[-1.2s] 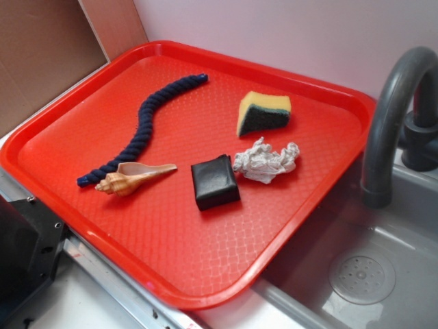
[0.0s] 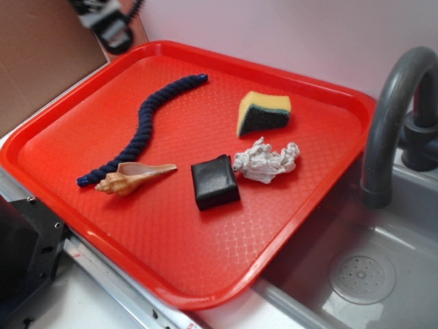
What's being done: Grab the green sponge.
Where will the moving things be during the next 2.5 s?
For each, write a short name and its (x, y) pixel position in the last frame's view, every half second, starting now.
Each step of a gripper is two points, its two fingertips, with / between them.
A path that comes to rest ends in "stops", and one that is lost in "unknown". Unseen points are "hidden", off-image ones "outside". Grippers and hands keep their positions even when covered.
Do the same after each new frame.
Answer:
yellow and green sponge: (264, 113) (264, 113) (264, 113) (254, 107) (245, 100) (237, 95)
robot's right gripper: (87, 6)/(110, 39) (188, 40)/(203, 73) (238, 69)/(255, 98) (258, 104)/(272, 135) (260, 121)/(270, 142) (223, 85)/(237, 95)

